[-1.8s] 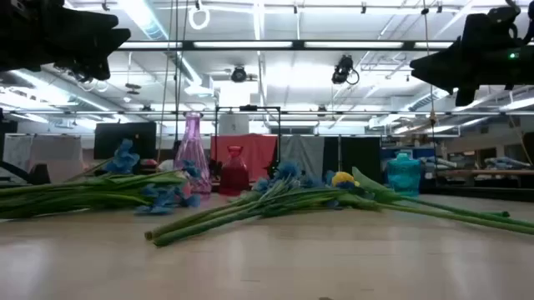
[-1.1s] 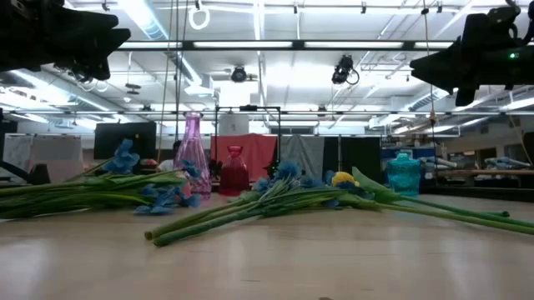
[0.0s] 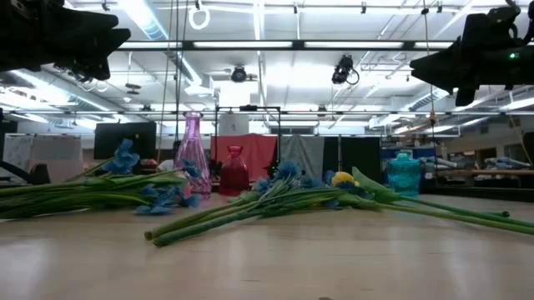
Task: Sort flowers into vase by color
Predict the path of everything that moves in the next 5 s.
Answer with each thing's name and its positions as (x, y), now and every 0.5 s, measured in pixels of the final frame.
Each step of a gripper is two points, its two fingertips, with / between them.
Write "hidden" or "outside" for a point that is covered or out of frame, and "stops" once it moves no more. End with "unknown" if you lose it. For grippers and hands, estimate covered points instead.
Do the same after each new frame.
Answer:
robot's left gripper: (129, 35)/(117, 24) (129, 35)/(117, 24) (129, 35)/(117, 24) (127, 21)/(115, 9) (128, 20)/(118, 7) (133, 32)/(128, 21) (134, 38)/(132, 27) (135, 43)/(134, 34) (136, 50)/(136, 41) stops
robot's right gripper: (410, 66)/(412, 74) (410, 66)/(412, 74) (410, 66)/(412, 74) (410, 65)/(412, 74) (415, 49)/(416, 58) (401, 43)/(399, 56) (374, 113)/(380, 122) (385, 165)/(396, 171) (400, 194)/(410, 193) (397, 201)/(406, 199) (405, 215)/(410, 214)

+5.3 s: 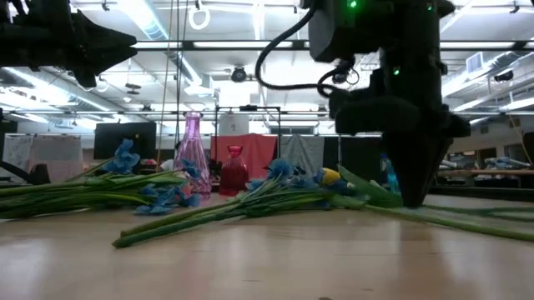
yellow tulip: (404, 200) (377, 118) (270, 61) (244, 52) (218, 43) (202, 47) (203, 70) (204, 88) stops
robot's left gripper: (137, 51)/(136, 42) (137, 56)/(136, 46) (138, 62)/(137, 53) (139, 71)/(136, 59) stops
robot's right gripper: (412, 204)/(413, 204) (354, 102)/(354, 102) (268, 60)/(269, 60) (206, 9)/(207, 9) (211, 0)/(212, 1) (200, 39)/(201, 39) (201, 65)/(205, 68) (253, 88)/(260, 96) (406, 157)/(412, 156) (419, 185)/(424, 182) (430, 208)/(435, 205)

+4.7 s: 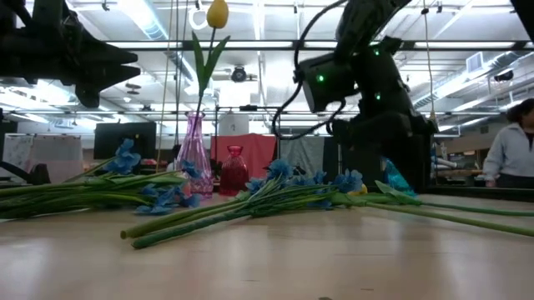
yellow tulip: (427, 203) (428, 203) (365, 150) (302, 98) (257, 57) (242, 40) (237, 40) (227, 47) (222, 66) (217, 84) (210, 88)
robot's right gripper: (423, 194)/(428, 192) (432, 214)/(435, 212) (412, 195)/(412, 195) (317, 134)/(318, 134) (244, 55)/(244, 55) (242, 35)/(242, 35) (238, 33)/(238, 34) (226, 42)/(226, 43) (223, 54)/(224, 58) (223, 68)/(226, 76) (213, 51)/(217, 61)

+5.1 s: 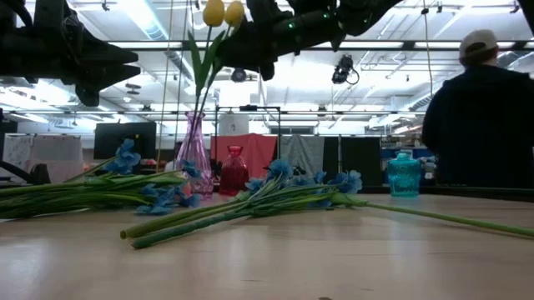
yellow tulip: (209, 88) (207, 91) (207, 88) (207, 88) (207, 88) (207, 88) (207, 88) (207, 88) (203, 88) (197, 87) (198, 86)
yellow tulip: (392, 208) (392, 208) (392, 208) (392, 208) (392, 208) (392, 208) (389, 208) (383, 185) (310, 135) (232, 84) (218, 52)
blue flower bunch: (263, 203) (263, 203) (263, 203) (263, 203) (263, 203) (263, 203) (253, 204) (248, 206) stops
pink tulip: (222, 208) (222, 208) (222, 208) (222, 208) (222, 208) (222, 208) (210, 208) (182, 210) (169, 212) stops
pink tulip: (233, 208) (233, 208) (233, 208) (233, 208) (233, 208) (233, 208) (222, 209) (199, 211) (189, 212) stops
robot's left gripper: (139, 71)/(137, 60) (139, 71)/(137, 60) (138, 64)/(136, 53) (137, 64)/(134, 55) (138, 64)/(137, 56) (138, 59)/(138, 51) (138, 59)/(138, 52) (139, 60)/(137, 52) (139, 65)/(137, 56) stops
robot's right gripper: (212, 50)/(216, 60) (214, 60)/(221, 73) (250, 69)/(256, 86) (273, 89)/(281, 109) (352, 153)/(372, 165) (376, 201)/(395, 201) (375, 216)/(384, 213) (393, 187)/(394, 187) (293, 140)/(293, 140) (235, 84)/(235, 84) (218, 45)/(219, 46)

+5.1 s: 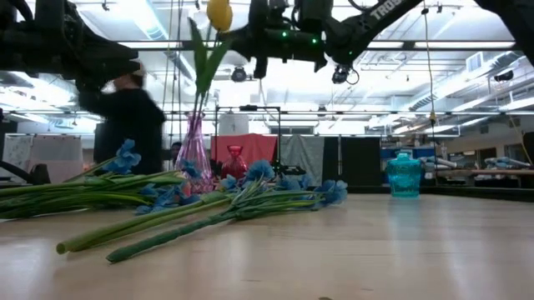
yellow tulip: (215, 47) (207, 60) (203, 83) (201, 91) (200, 98) (199, 103) stops
robot's left gripper: (139, 66)/(137, 56) (139, 63)/(137, 53) (139, 63)/(137, 54) (139, 64)/(137, 55) (139, 67)/(137, 57) (139, 61)/(138, 53) (139, 69)/(135, 56) (128, 60)/(117, 41) (131, 62)/(121, 43) (132, 70)/(120, 54) (140, 75)/(133, 63)
robot's right gripper: (219, 35)/(219, 35) (211, 26)/(211, 26) (203, 48)/(203, 48) (201, 73)/(203, 78) (242, 107)/(246, 114) (273, 125)/(288, 133) (249, 156)/(272, 167) (221, 178)/(250, 183) (244, 206)/(273, 204) (226, 202)/(254, 201) (214, 201)/(260, 200)

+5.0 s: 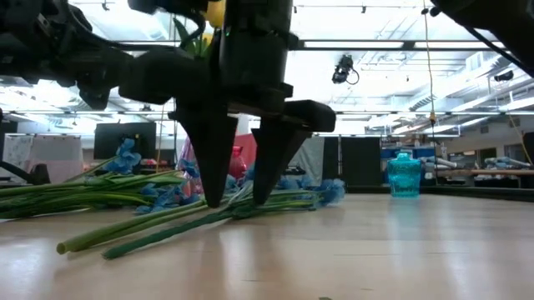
blue flower bunch: (246, 207) (275, 202) (302, 201) (302, 201) (303, 202) (325, 174) (375, 133) (315, 73) (268, 62) (239, 66) (236, 84)
pink tulip: (169, 212) (168, 212) (168, 212) (162, 212) (147, 214) (153, 214) stops
pink tulip: (189, 212) (189, 212) (189, 212) (182, 212) (165, 214) (171, 215) stops
robot's left gripper: (140, 75)/(133, 63) (140, 74)/(133, 62) (140, 74)/(133, 62) (140, 74)/(133, 62) (140, 74)/(132, 62) (140, 74)/(132, 62) (140, 73)/(133, 61) (141, 78)/(135, 66) (144, 67)/(144, 59) (143, 55)/(144, 49) (142, 57)/(144, 52)
robot's right gripper: (214, 201)/(260, 200) (255, 204)/(297, 198) (290, 175)/(320, 168) (313, 214)/(340, 204) (324, 221)/(328, 220) (366, 178)/(367, 178) (405, 137)/(405, 137) (322, 95)/(322, 95) (263, 77)/(263, 77) (237, 89)/(237, 89) (235, 109)/(235, 109)

